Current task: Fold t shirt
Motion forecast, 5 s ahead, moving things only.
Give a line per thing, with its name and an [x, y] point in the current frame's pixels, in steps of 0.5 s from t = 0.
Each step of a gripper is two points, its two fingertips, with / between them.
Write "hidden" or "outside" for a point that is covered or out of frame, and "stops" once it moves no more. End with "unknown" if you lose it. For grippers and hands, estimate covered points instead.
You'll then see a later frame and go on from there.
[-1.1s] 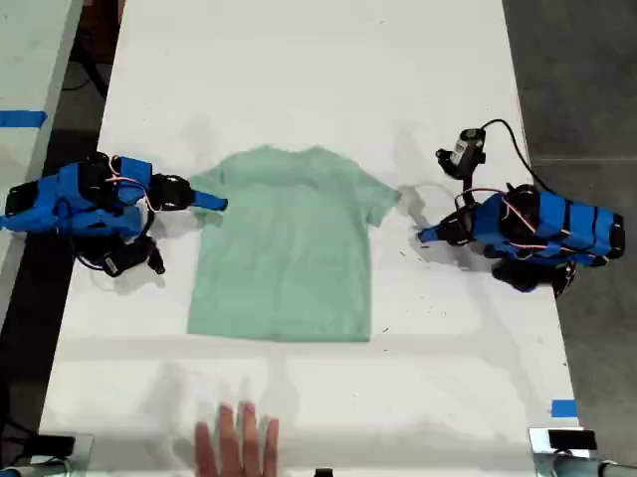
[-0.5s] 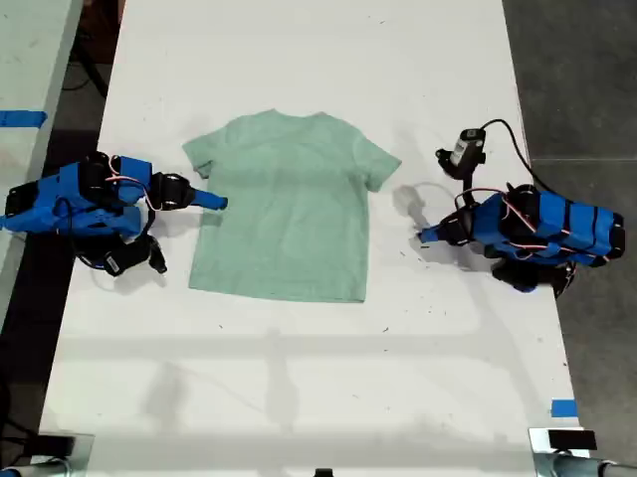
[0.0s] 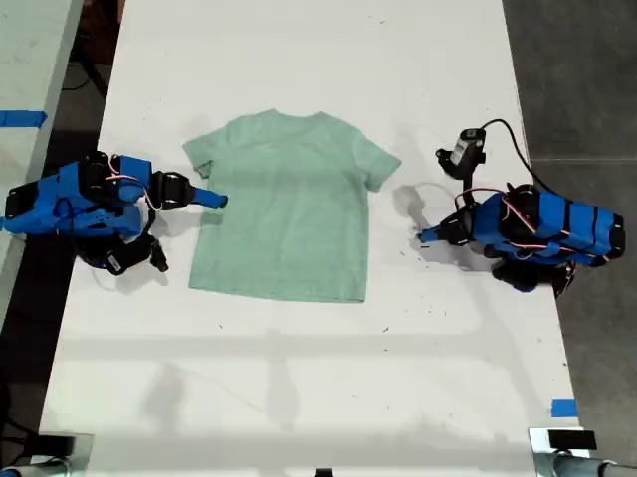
left gripper: [227, 200]/[223, 205] [232, 189]/[222, 200] [228, 181]/[218, 194] [224, 187]/[218, 195] [223, 188]/[218, 196] [223, 188]/[218, 196] [223, 188]/[218, 196] [223, 188]/[218, 196] [223, 183]/[218, 190] [222, 174]/[218, 180] [222, 165]/[218, 170]
right gripper: [418, 236]/[421, 240] [398, 217]/[401, 220] [386, 168]/[408, 170] [370, 156]/[398, 159] [362, 154]/[380, 158] [357, 147]/[363, 151] [371, 144]/[375, 149] [390, 143]/[393, 148] [403, 160]/[406, 165] [412, 188]/[415, 192] [421, 216]/[424, 220]

